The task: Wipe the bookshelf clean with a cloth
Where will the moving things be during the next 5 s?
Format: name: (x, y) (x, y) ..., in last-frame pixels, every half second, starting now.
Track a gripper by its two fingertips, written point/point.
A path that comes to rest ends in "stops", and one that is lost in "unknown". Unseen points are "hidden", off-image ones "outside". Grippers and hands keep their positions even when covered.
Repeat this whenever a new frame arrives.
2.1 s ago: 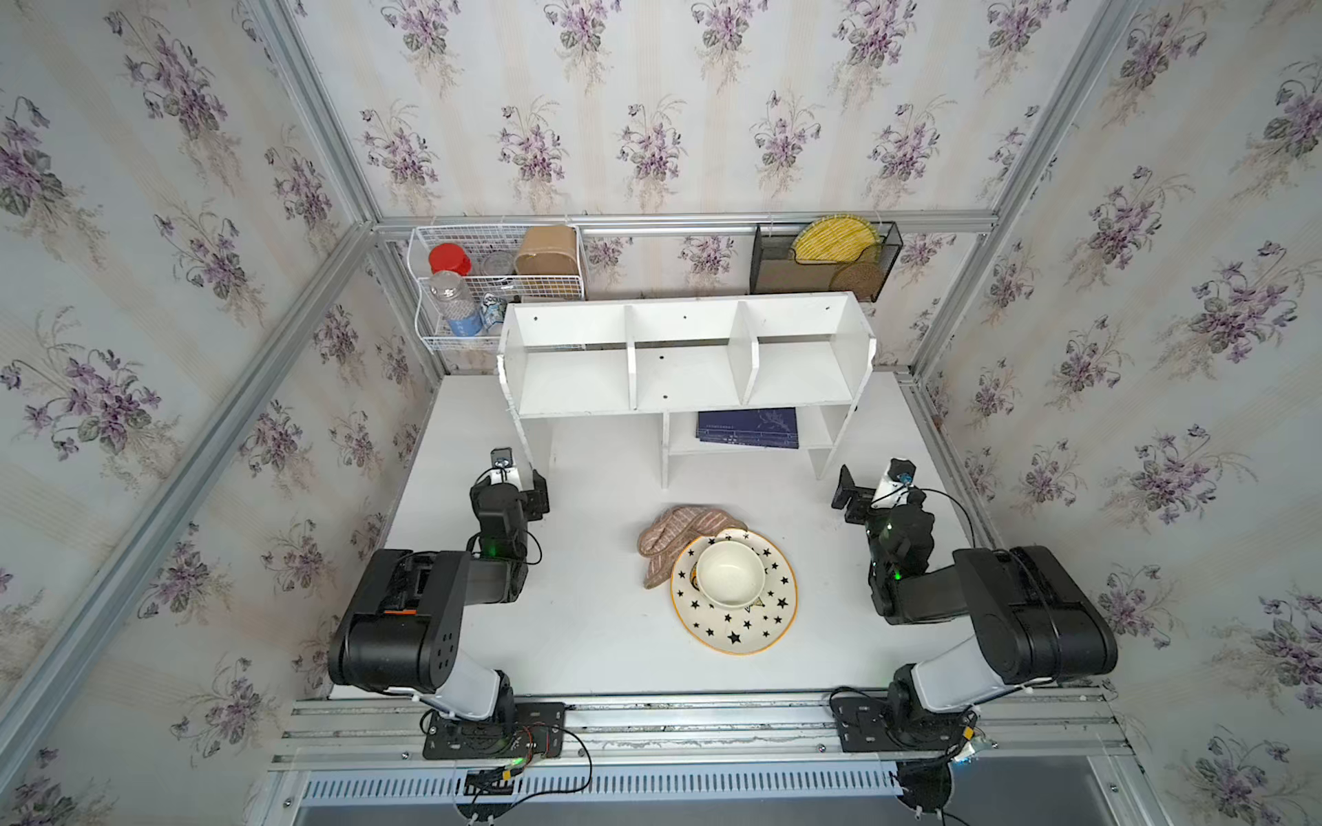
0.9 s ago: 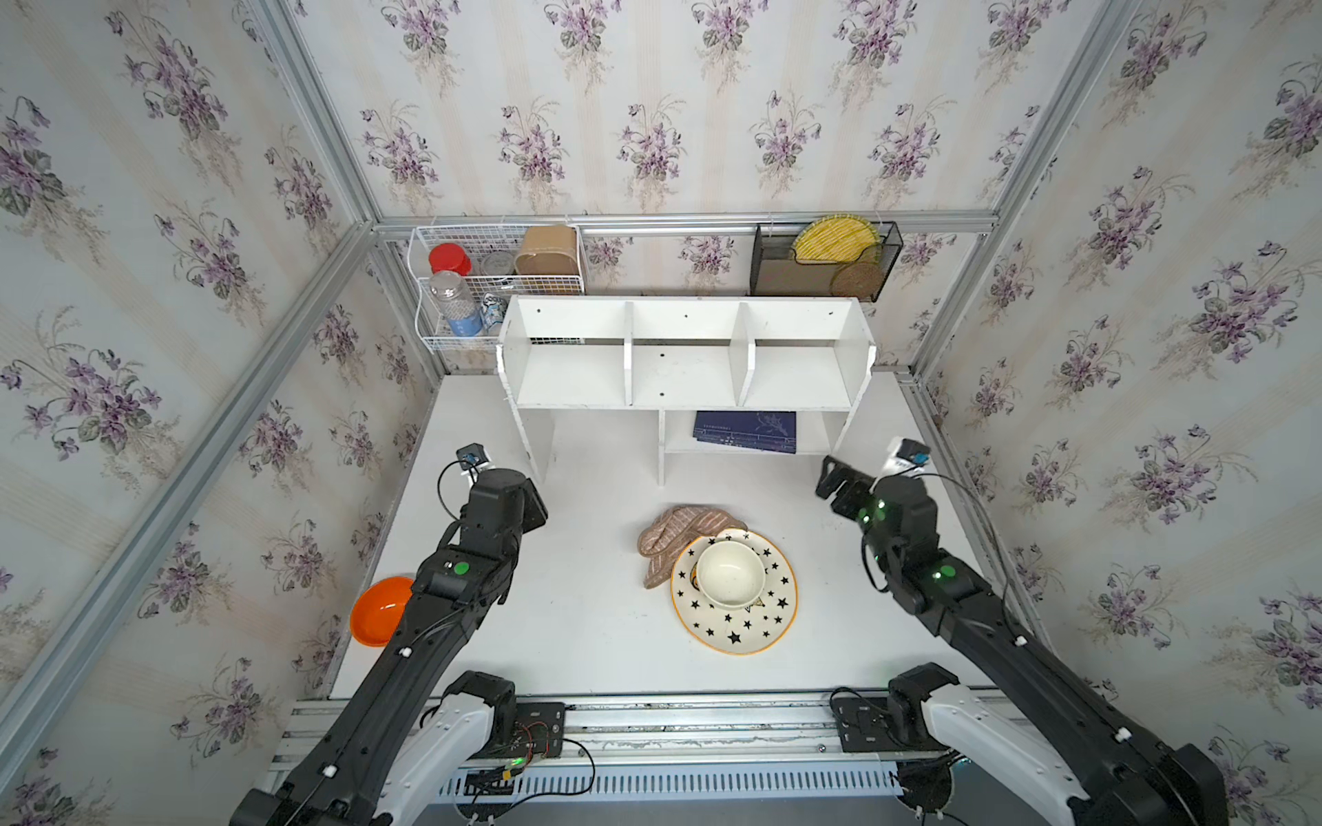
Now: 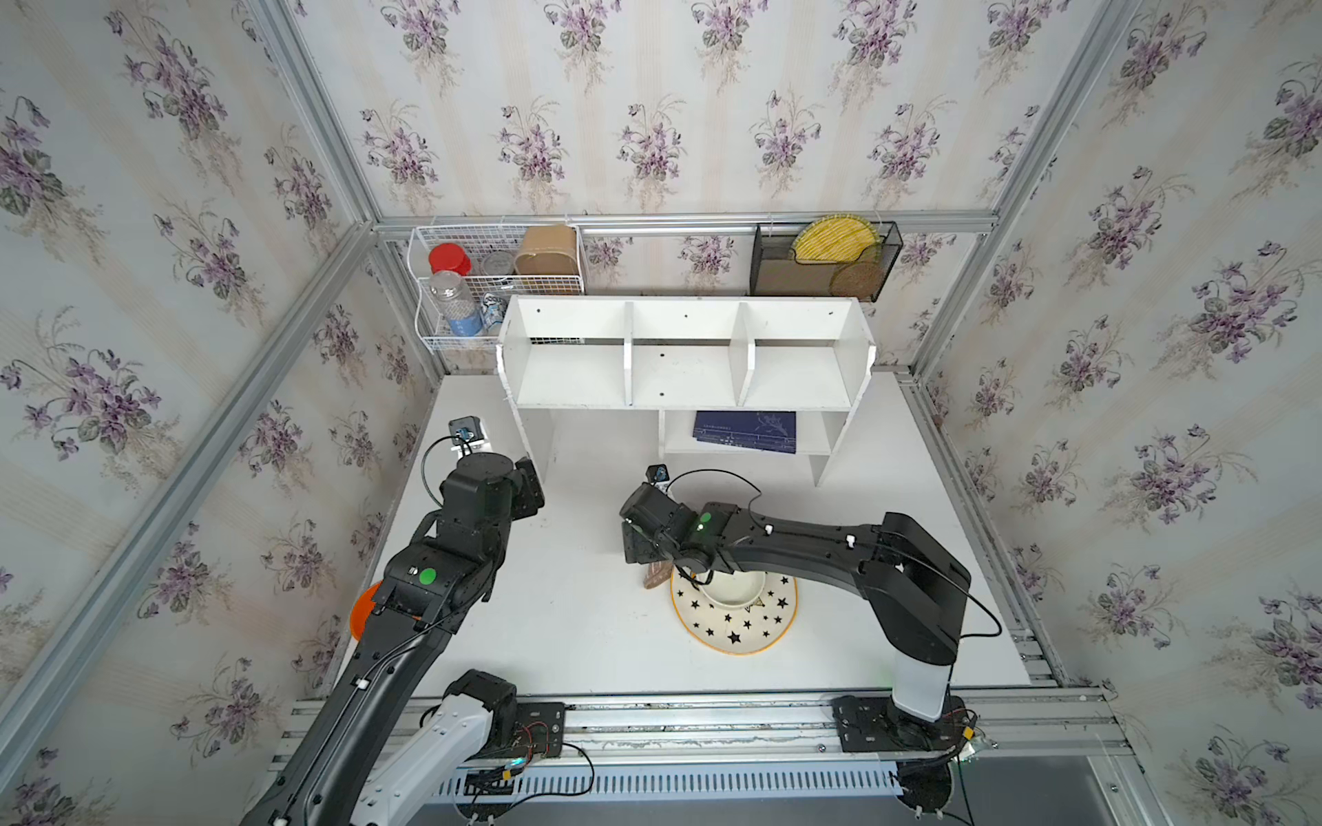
brown striped cloth: (684, 537) (684, 537) (674, 503) (664, 451) (662, 456) (665, 457) (660, 460) (658, 463) (649, 447) (661, 457) (705, 452)
robot's left gripper: (478, 472)/(524, 461) (460, 437)/(510, 421) (462, 423)/(507, 404) (496, 394)/(520, 385) (503, 388)/(504, 388) (511, 391)/(512, 390) (472, 388)/(500, 377) (503, 377)/(530, 369) (505, 376)/(511, 376) stops
robot's right gripper: (629, 536)/(672, 530) (654, 543)/(666, 541) (651, 485)/(653, 485) (654, 453)/(657, 452) (655, 430)/(657, 430) (664, 462)/(666, 462) (652, 426)/(654, 426) (656, 455)/(658, 455) (649, 417)/(651, 417) (651, 456)/(653, 456) (710, 444)/(712, 443)

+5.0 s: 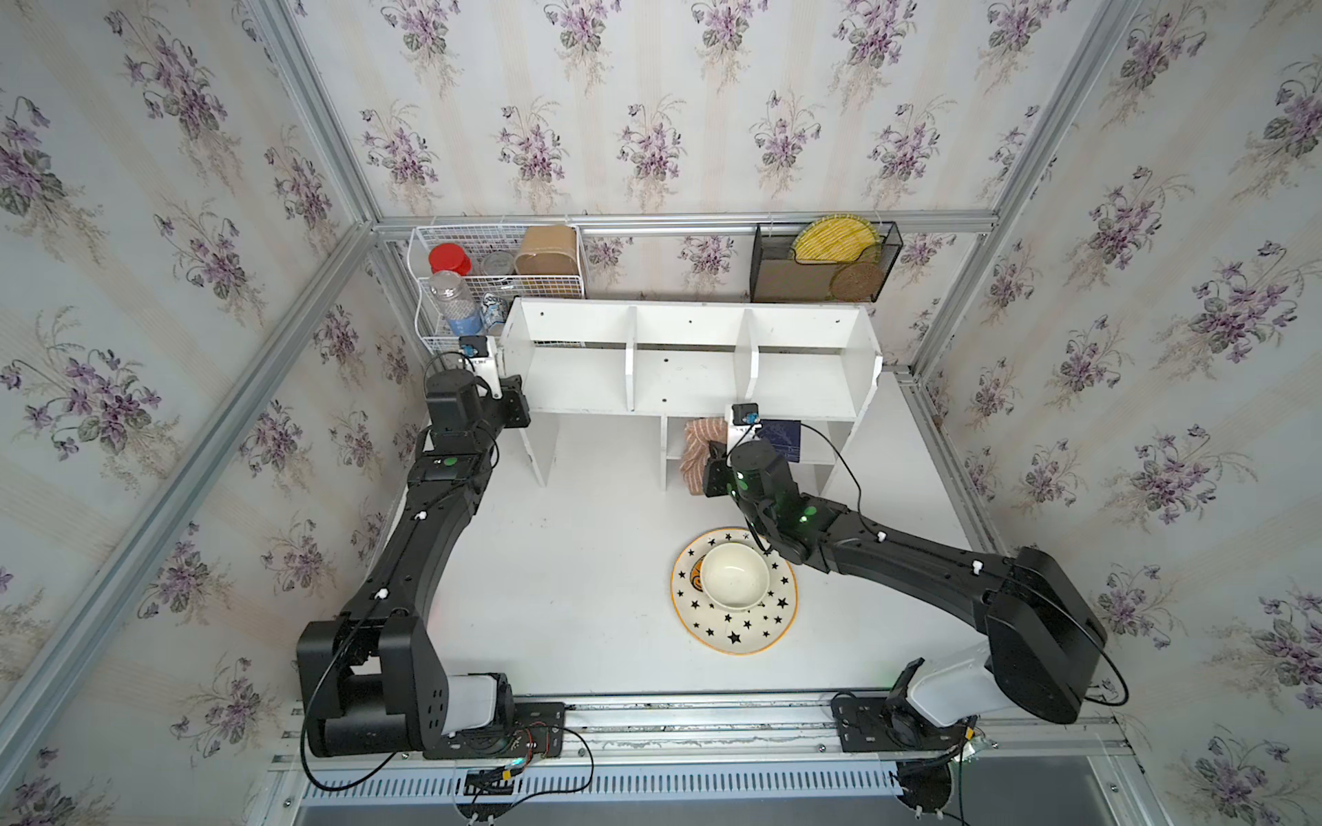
brown striped cloth: (704, 452) (781, 448) (704, 448) (834, 438) (814, 478) (795, 475) (795, 476) (795, 473) (795, 466) (807, 472) (718, 478)
robot's right gripper: (710, 444)/(713, 443) (786, 434)/(788, 434) (709, 433)/(712, 433) (854, 424)/(856, 424) (822, 480)/(824, 480) (788, 463)/(790, 463) (794, 452)/(796, 452) (779, 467)/(781, 468) (794, 454)/(796, 455) (807, 467)/(809, 467) (684, 471)/(686, 471)

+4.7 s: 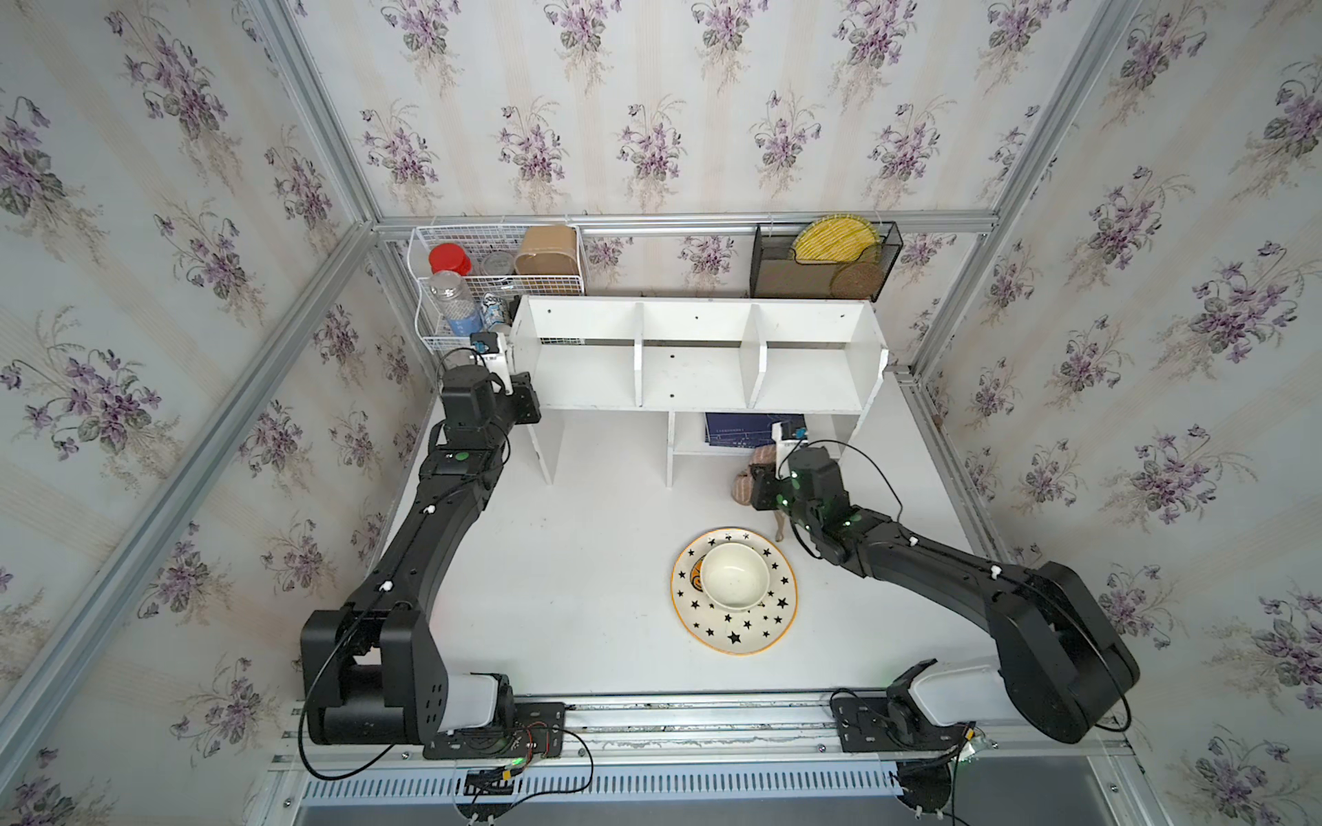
brown striped cloth: (762, 477) (680, 479) (678, 463) (668, 477) (668, 486) (678, 488) (733, 483) (713, 476) (717, 479) (785, 463) (769, 448)
robot's right gripper: (753, 468)/(754, 468) (673, 472)/(675, 472) (677, 450)/(679, 449) (664, 454)/(666, 454) (655, 434)/(657, 434) (664, 477)/(666, 477) (739, 469)/(741, 469) (776, 459)/(778, 459) (704, 459)/(706, 459) (833, 441)/(835, 442) (782, 408)/(784, 408)

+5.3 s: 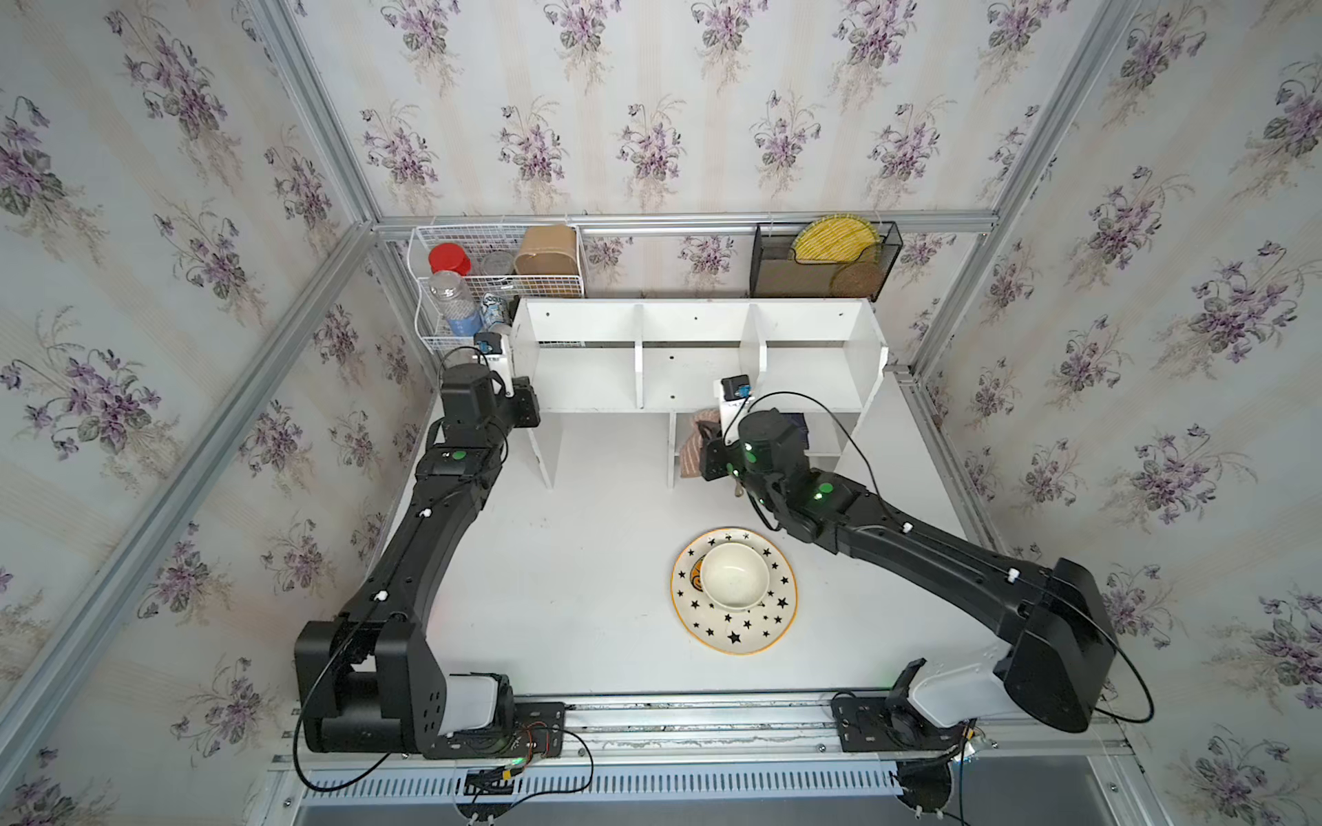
brown striped cloth: (704, 446) (742, 417) (844, 355) (824, 374) (808, 374) (816, 376) (811, 375) (816, 372) (813, 367) (801, 372) (816, 363)
robot's right gripper: (702, 424)/(704, 423) (745, 401)/(748, 400) (873, 307)/(876, 307) (809, 378)/(812, 378) (796, 379)/(798, 380) (798, 370)/(823, 375) (801, 357)/(810, 358) (801, 362)/(839, 368) (798, 368)/(805, 369) (791, 382)/(795, 382) (804, 370)/(807, 371)

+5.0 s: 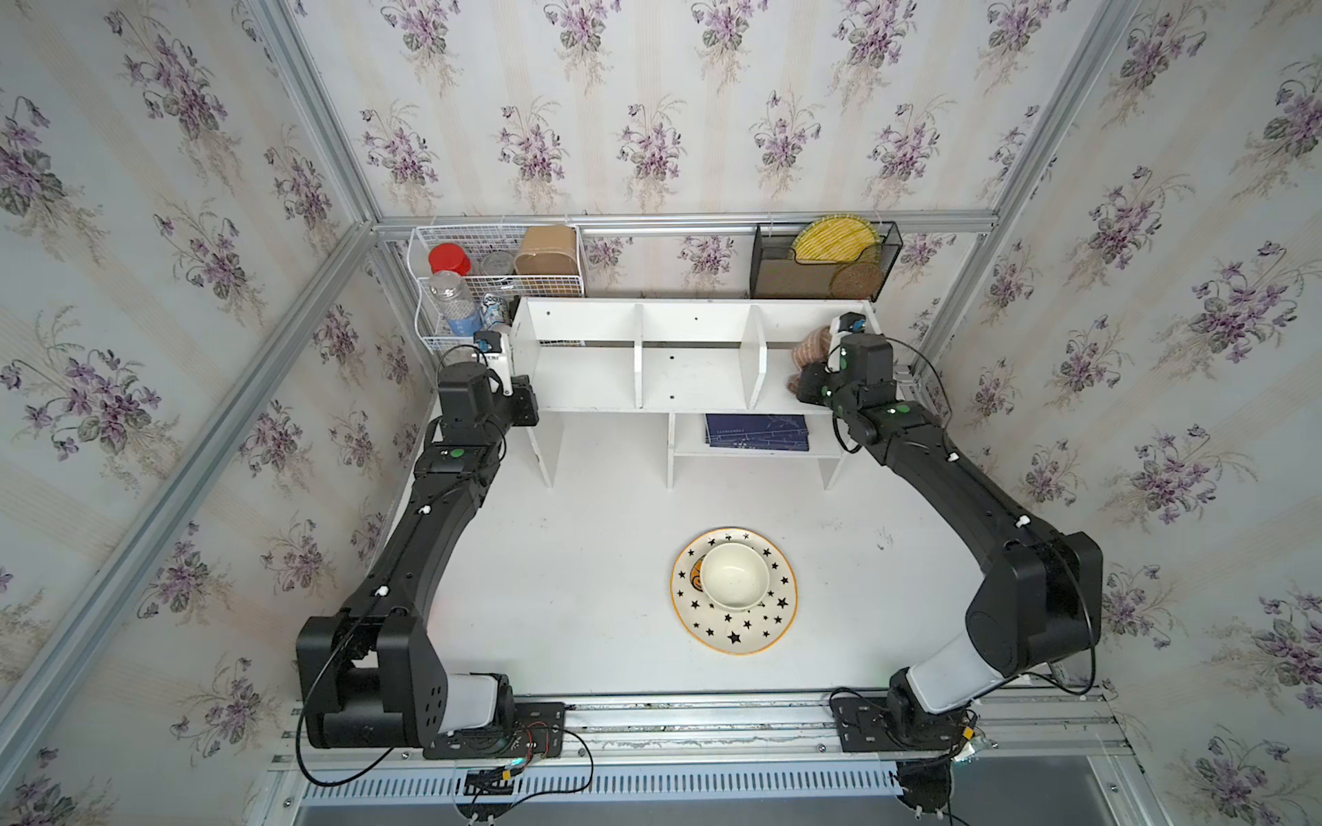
brown striped cloth: (816, 363) (811, 362) (806, 363) (802, 367) (784, 368) (737, 356) (686, 357) (672, 378) stops
robot's right gripper: (804, 370)/(807, 371) (797, 384)/(801, 385) (780, 370)/(784, 370) (796, 377)/(800, 378) (775, 374)/(779, 374) (753, 349)/(758, 349) (666, 364)/(670, 364) (660, 384)/(680, 383) (665, 359)/(715, 356) (685, 365)/(686, 365) (694, 373)/(699, 373)

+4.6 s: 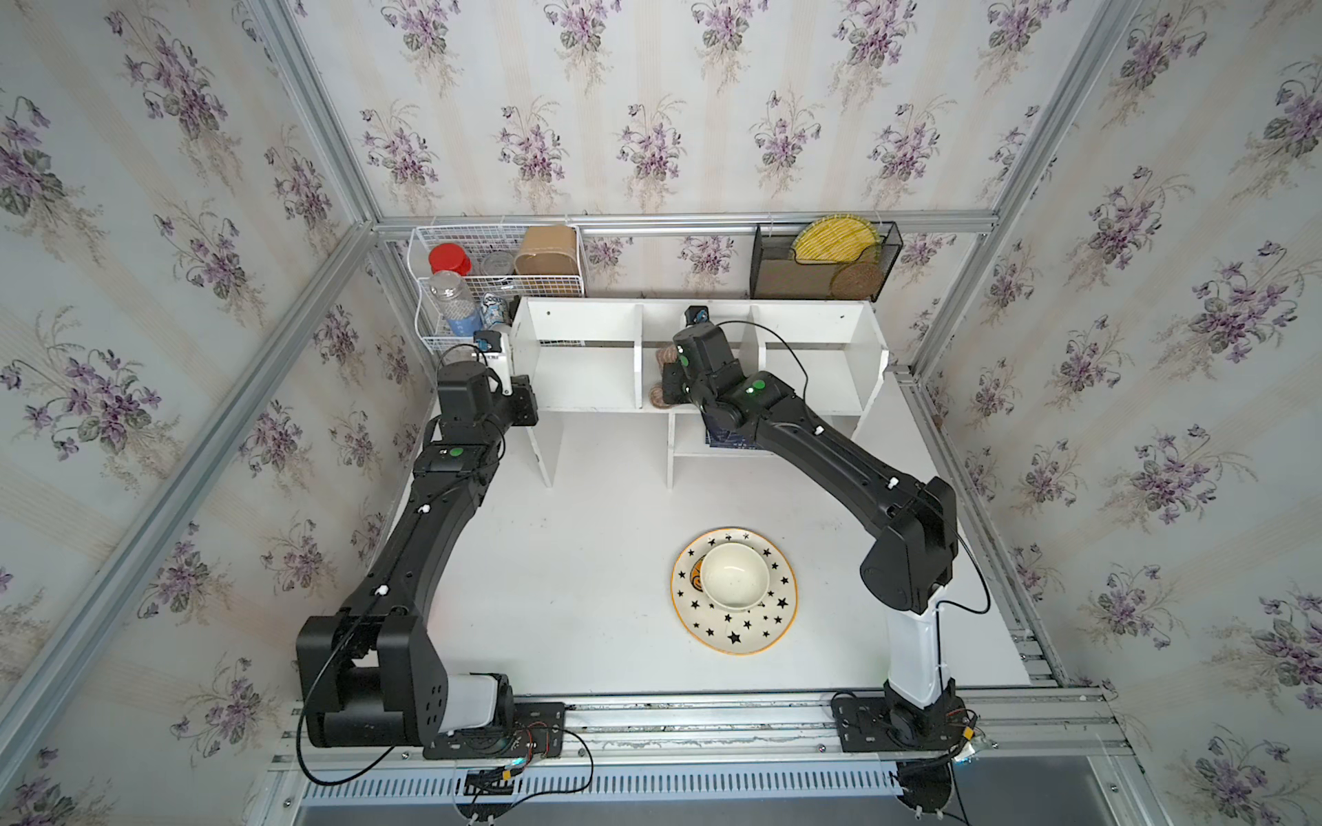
brown striped cloth: (671, 378) (676, 379) (681, 379) (678, 380) (684, 377) (623, 370) (572, 377) (586, 396) (620, 407) (642, 427) (665, 403)
robot's left gripper: (521, 380)/(528, 380) (521, 380)/(528, 380) (521, 380)/(529, 380) (521, 380)/(529, 380) (522, 380)/(529, 380) (506, 395)/(531, 390) (495, 401)/(516, 393) (491, 388)/(515, 376) (598, 371)/(597, 385) (647, 406)/(648, 412) (640, 370)/(641, 371)
robot's right gripper: (675, 370)/(679, 370) (693, 365)/(698, 365) (682, 382)/(687, 382) (680, 363)/(685, 363) (692, 377)/(697, 377) (631, 340)/(636, 339) (567, 362)/(573, 360) (587, 388)/(591, 386) (611, 393)/(614, 389) (636, 421)/(638, 416) (710, 420)/(729, 405)

